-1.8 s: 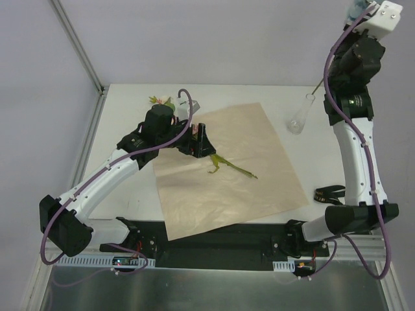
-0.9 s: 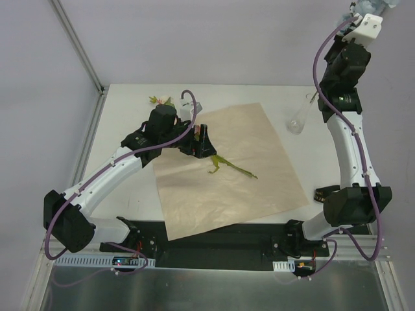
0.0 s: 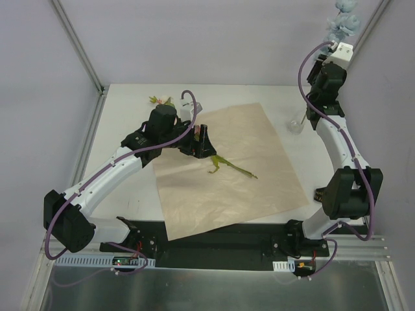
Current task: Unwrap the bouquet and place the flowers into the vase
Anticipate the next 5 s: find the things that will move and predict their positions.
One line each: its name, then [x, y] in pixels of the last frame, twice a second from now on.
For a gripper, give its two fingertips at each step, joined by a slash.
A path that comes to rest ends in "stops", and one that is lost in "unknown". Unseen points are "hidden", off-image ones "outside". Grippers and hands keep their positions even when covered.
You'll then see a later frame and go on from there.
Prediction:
blue flower stem: [333, 47] [327, 56] stops
dusty pink rose stem: [200, 144] [200, 144] [200, 144] [200, 144] [200, 144] [198, 144] [197, 144] [192, 155] stops
robot's left gripper: [202, 146]/[216, 152] [202, 146]/[216, 152] [198, 144]/[212, 148] [189, 141]/[202, 140] [192, 145]/[204, 143] [193, 146]/[205, 144] [193, 146]/[205, 144] [193, 145]/[204, 143] stops
robot's right gripper: [319, 66]/[328, 69] [315, 83]/[338, 92] [253, 168]/[271, 166] [233, 167]/[242, 163] [235, 172]/[241, 168] [236, 171]/[237, 171] [229, 172]/[230, 171] [217, 170]/[222, 168] [209, 171]/[212, 170] stops

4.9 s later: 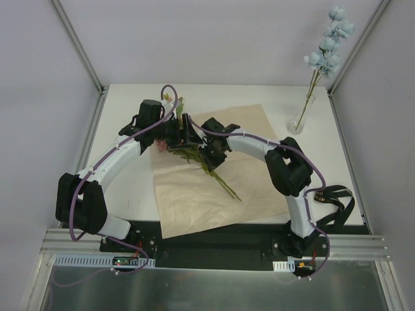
dusty pink rose stem: [191, 155] [198, 144] [204, 134] [205, 130] [206, 129] [214, 138] [227, 145] [229, 148] [233, 148] [254, 134] [363, 107]
robot's left gripper: [191, 145]/[203, 141] [193, 143]/[205, 140] [197, 147]/[207, 142] [210, 152]/[215, 149] [213, 153]/[215, 152] [219, 159]/[220, 158] [230, 172]/[231, 172] [230, 174]/[230, 174] [230, 177]/[231, 177] [225, 171]/[232, 175] [220, 164]/[231, 171]
robot's right gripper: [210, 171]/[211, 170] [212, 154]/[212, 154] [219, 156]/[219, 156] [215, 160]/[215, 160] [210, 160]/[210, 160] [218, 161]/[230, 158] [227, 154]/[241, 155] [227, 155]/[240, 156] [225, 156]/[234, 156] [247, 148]/[247, 148] [362, 103]/[362, 103]

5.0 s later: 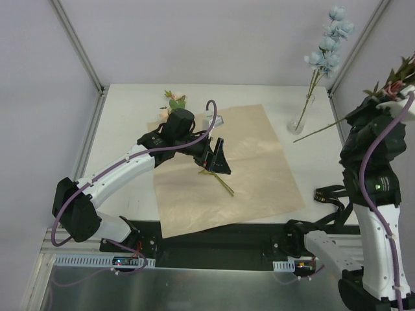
dusty pink rose stem: [371, 105] [364, 54] [358, 40] [347, 42] [337, 45] [333, 48] [330, 53] [325, 64] [315, 73] [312, 70] [312, 69]
robot's left gripper: [220, 164]/[231, 171] [219, 163]/[230, 171] [218, 164]/[230, 171] [218, 163]/[230, 170] [218, 163]/[230, 170] [218, 163]/[230, 170] [218, 163]/[230, 170] [218, 163]/[230, 170] [218, 163]/[230, 170] [215, 159]/[228, 167] [196, 164]/[212, 158]
robot's right gripper: [369, 97]/[369, 97] [363, 57]/[363, 57] [357, 37]/[357, 37] [348, 35]/[348, 35] [337, 45]/[337, 45] [331, 53]/[331, 53] [327, 64]/[328, 64] [319, 76]/[326, 76] [315, 92]/[340, 99] [302, 148]/[325, 158] [276, 176]/[294, 184]

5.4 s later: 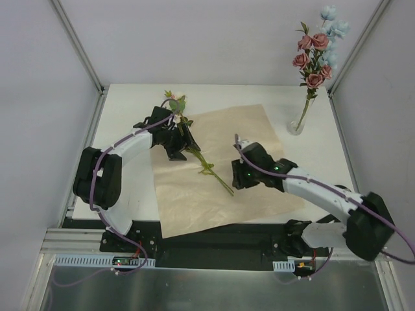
cream rose stem with green leaves: [191, 135] [191, 135] [191, 135] [196, 133] [203, 129] [210, 129] [204, 130] [201, 131] [224, 98] [239, 92] [251, 100]
robot's left gripper: [187, 158]/[200, 149] [187, 156]/[198, 146] [188, 156]/[198, 146] [188, 156]/[198, 146] [191, 154]/[201, 144] [203, 155]/[211, 147] [207, 166]/[213, 159] [211, 163]/[212, 163] [222, 160]/[223, 160] [228, 166]/[228, 167] [230, 174]/[231, 175]
robot's right gripper: [234, 184]/[241, 182] [217, 181]/[220, 180] [222, 184]/[225, 183] [222, 186]/[223, 185] [223, 175]/[223, 175] [225, 178]/[225, 178] [216, 179]/[216, 179] [212, 179]/[217, 178] [231, 152]/[247, 152] [227, 133]/[240, 133] [235, 132]/[242, 132]

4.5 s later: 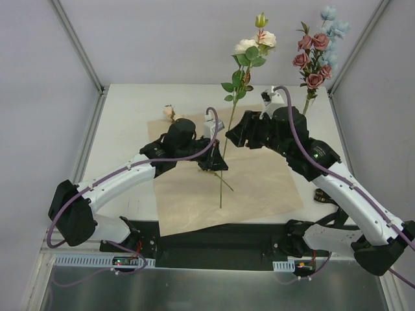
cream rose stem with green leaves: [240, 92] [252, 100] [256, 106] [258, 110] [261, 105] [324, 87] [378, 61] [373, 39] [368, 37] [363, 39] [352, 42]
robot's left gripper: [228, 167]/[228, 167] [231, 175]/[231, 175] [231, 179]/[231, 180] [230, 181]/[230, 182] [231, 179]/[233, 181] [226, 172]/[236, 186] [223, 156]/[234, 169] [212, 156]/[224, 167] stops
robot's right gripper: [227, 133]/[240, 133] [236, 132]/[241, 132] [241, 137]/[243, 137] [239, 140]/[242, 141] [245, 140]/[245, 140] [298, 123]/[298, 123] [381, 67]/[381, 67] [366, 40]/[366, 40] [364, 34]/[364, 34] [348, 54]/[348, 54] [329, 69]/[329, 69]

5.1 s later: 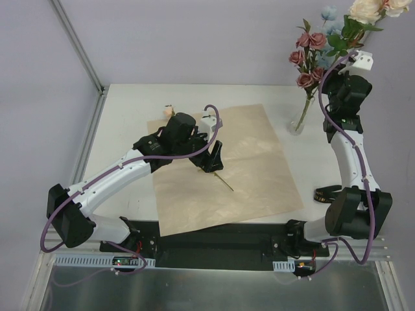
blue flower stem: [324, 56] [331, 58] stops
cream rose stem with green leaves: [350, 43] [346, 53] [346, 60] [348, 60] [352, 58] [356, 58] stops
robot's left gripper: [211, 156]/[223, 167] [211, 156]/[223, 167] [211, 156]/[223, 167] [209, 154]/[222, 164] [198, 151]/[210, 151] [189, 157]/[200, 152] [189, 158]/[198, 154] [191, 157]/[197, 154] [193, 154]/[201, 150] [197, 154]/[202, 150] [198, 155]/[200, 153]
robot's right gripper: [327, 71]/[327, 71] [323, 80]/[323, 80] [313, 92]/[328, 96] [307, 112]/[331, 122] [261, 166]/[284, 169] [255, 175]/[277, 176] [262, 179]/[285, 180] stops

